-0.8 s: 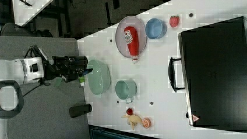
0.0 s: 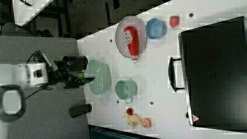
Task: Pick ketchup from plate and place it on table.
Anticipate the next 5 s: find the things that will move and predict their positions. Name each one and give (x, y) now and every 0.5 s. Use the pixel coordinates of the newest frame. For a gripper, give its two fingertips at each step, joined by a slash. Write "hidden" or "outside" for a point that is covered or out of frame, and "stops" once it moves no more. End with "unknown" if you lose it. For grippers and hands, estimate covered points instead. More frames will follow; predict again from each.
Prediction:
red ketchup bottle: (132, 42) (132, 42) (132, 42) (132, 42) (132, 42) (131, 41) (130, 41) (112, 45) (99, 52) (125, 68) (145, 74)
black robot gripper: (94, 79)/(88, 81) (113, 69)/(107, 70) (128, 60)/(122, 60) (135, 52)/(127, 53) (138, 48)/(130, 48) (138, 46)/(131, 47) (137, 45)/(132, 45) (120, 51)/(115, 52) (109, 59)/(103, 61) (132, 76)/(127, 77) (147, 85)/(142, 86)

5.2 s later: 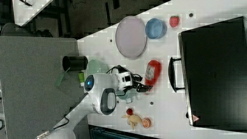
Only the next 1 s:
black robot gripper: (152, 87)/(147, 89) (131, 79)/(125, 81) (106, 68)/(99, 71)

